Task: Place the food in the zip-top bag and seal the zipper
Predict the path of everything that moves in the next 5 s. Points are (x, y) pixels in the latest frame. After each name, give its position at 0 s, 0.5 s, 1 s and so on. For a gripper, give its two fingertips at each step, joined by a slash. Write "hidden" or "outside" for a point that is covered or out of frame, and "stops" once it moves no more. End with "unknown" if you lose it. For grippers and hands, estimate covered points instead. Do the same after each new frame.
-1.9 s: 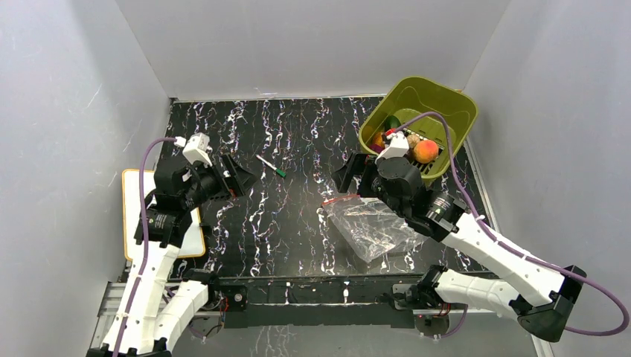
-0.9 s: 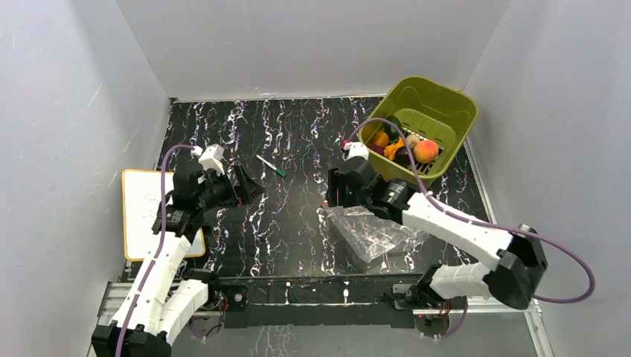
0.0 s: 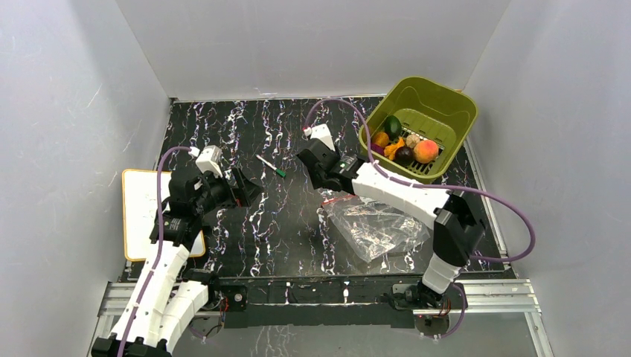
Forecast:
clear zip-top bag with orange zipper: (375, 226) (375, 226) (375, 226) (375, 226) (373, 225) (355, 223) (344, 229) (330, 236) (317, 226) (313, 205) (308, 196)
robot's left gripper: (239, 189)/(262, 188) (238, 188)/(260, 189) (234, 188)/(257, 189) (233, 188)/(256, 189) (234, 188)/(256, 189) (251, 192)/(267, 198) (268, 184)/(276, 202) (291, 210)/(290, 231) (290, 224)/(290, 224) (287, 204)/(287, 204) (283, 189)/(283, 189)
robot's right gripper: (320, 179)/(330, 175) (318, 190)/(328, 187) (329, 217)/(336, 213) (330, 220)/(336, 216) (333, 216)/(333, 216) (318, 212)/(318, 212) (314, 224)/(314, 224) (309, 217)/(309, 217) (311, 204)/(311, 204) (317, 183)/(332, 177) (296, 195)/(311, 190)

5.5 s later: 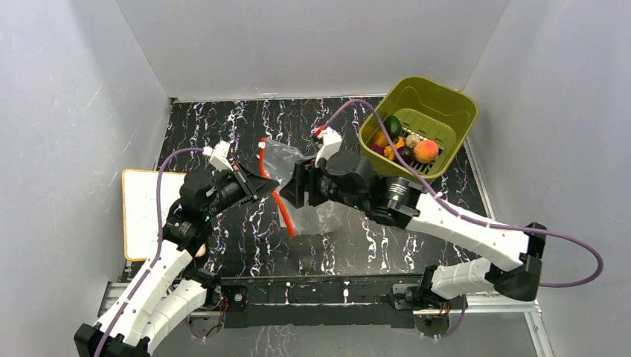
clear zip-top bag with orange zipper: (304, 191) (305, 190) (303, 190) (299, 189) (293, 189) (286, 196) (283, 192) (283, 190) (289, 193) (278, 186) (285, 190)
robot's left gripper: (278, 182)/(278, 182) (278, 182)/(278, 182) (278, 185)/(278, 185) (277, 185)/(277, 185) (276, 184)/(276, 184) (261, 187)/(271, 182) (270, 188)/(281, 186) (273, 186)/(281, 185) (275, 184)/(275, 184) stops
robot's right gripper: (281, 193)/(295, 187) (276, 206)/(285, 202) (282, 204)/(282, 204) (281, 205)/(285, 203) (284, 205)/(284, 205) (290, 197)/(290, 197) (285, 199)/(285, 199) (283, 200)/(283, 200) (288, 199)/(288, 199) (286, 193)/(295, 192) (289, 180)/(295, 180)

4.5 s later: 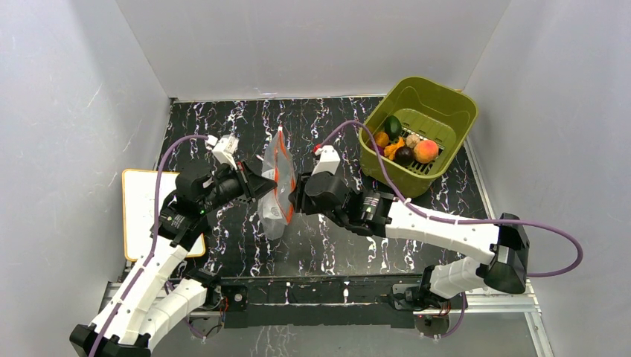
clear zip-top bag with orange zipper: (277, 185) (286, 190) (288, 186) (291, 193) (295, 193) (285, 190) (276, 187) (273, 179) stops
robot's left gripper: (276, 183)/(276, 183) (278, 184)/(278, 184) (262, 181)/(262, 181) (274, 173)/(286, 174) (277, 175)/(280, 175) (252, 174)/(252, 174) (258, 175)/(258, 175) (257, 176)/(257, 176) (253, 166)/(253, 166) (253, 175)/(253, 175) (255, 175)/(255, 175)
robot's right gripper: (290, 198)/(298, 196) (285, 181)/(295, 182) (307, 176)/(307, 176) (296, 180)/(296, 180) (291, 177)/(291, 177) (313, 184)/(313, 184) (289, 184)/(307, 180) (307, 150)/(328, 144) (380, 112)/(400, 114) (387, 122)/(406, 125) (386, 123)/(406, 125)

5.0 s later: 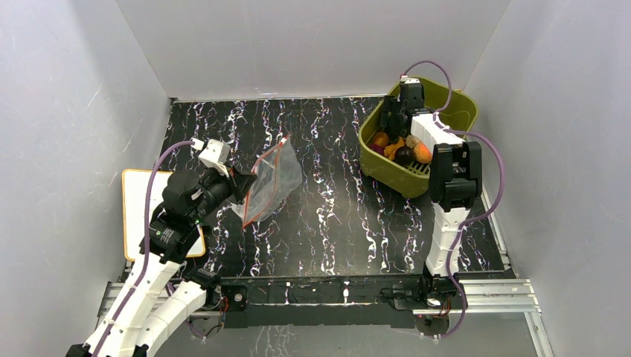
dark green avocado: (392, 127) (393, 127) (396, 119) (382, 113) (333, 129) (295, 145) (281, 164) (277, 177) (262, 198) (264, 207) (263, 208)
robot's right gripper: (385, 122)/(404, 123) (387, 124)/(400, 125) (394, 115)/(408, 117) (369, 109)/(384, 110) (317, 133)/(330, 132) (277, 153)/(287, 153) (273, 167)/(285, 169) (275, 173)/(288, 175) (275, 175)/(291, 174) (287, 156)/(302, 151) (353, 119)/(371, 118)

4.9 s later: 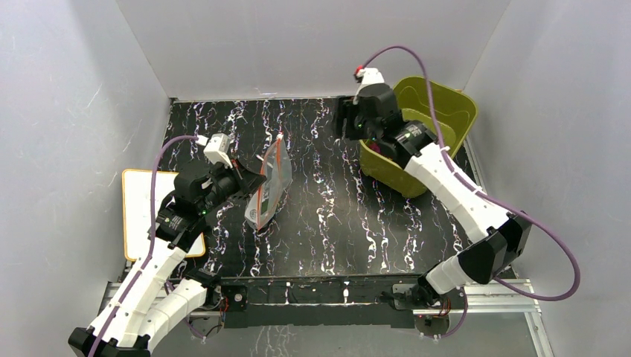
clear zip-top bag with orange zipper: (269, 184) (270, 184) (266, 178) (272, 168) (273, 168) (278, 172) (273, 175) (275, 177) (275, 178) (280, 176) (286, 175)
dark green avocado: (263, 208) (262, 208) (260, 203) (264, 193) (264, 192) (269, 198) (265, 200) (267, 203) (268, 205) (274, 200) (281, 197)
orange-red peach: hidden (426, 151) (426, 151) (426, 151) (426, 151) (425, 151) (425, 150) (424, 137) (383, 130) (320, 133) (294, 139)
robot's left gripper: (265, 177)/(265, 177) (265, 179)/(265, 179) (256, 166)/(256, 166) (260, 153)/(260, 153) (261, 157)/(261, 157) (264, 160)/(264, 160) (261, 163)/(261, 163) (264, 165)/(264, 165) (265, 167)/(265, 167) (275, 160)/(275, 160) (280, 156)/(280, 156)
robot's right gripper: (331, 126)/(348, 124) (387, 114)/(406, 116) (405, 130)/(427, 136) (417, 128)/(442, 138) (416, 139)/(438, 149) (419, 142)/(437, 151) (418, 142)/(435, 150) (421, 123)/(439, 133) (358, 119)/(377, 127) (301, 123)/(318, 133) (283, 129)/(299, 141)

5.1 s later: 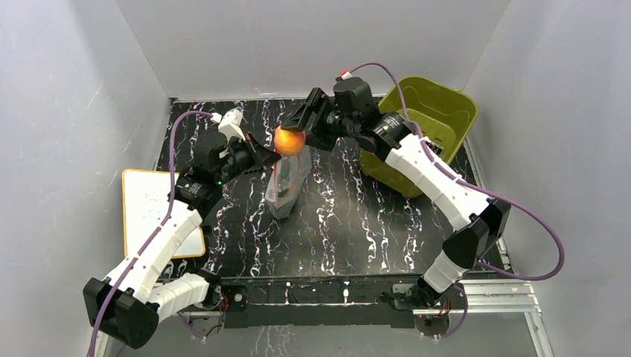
dark green avocado: (282, 197) (268, 203) (268, 199) (276, 194) (279, 196) (276, 199) stops
orange-red peach: (290, 140) (299, 163) (287, 178) (283, 187) (279, 192) (276, 197) stops
robot's left gripper: (280, 156)/(280, 156) (280, 155)/(280, 155) (281, 154)/(281, 154) (281, 154)/(281, 154) (277, 160)/(277, 160) (275, 162)/(275, 162) (273, 174)/(273, 174) (275, 162)/(275, 162) (270, 162)/(270, 162) stops
robot's right gripper: (284, 129)/(299, 140) (293, 153)/(312, 162) (289, 153)/(310, 163) (288, 152)/(308, 159) (320, 128)/(342, 130) (388, 119)/(412, 123) (398, 132)/(420, 133) (402, 135)/(423, 137) stops

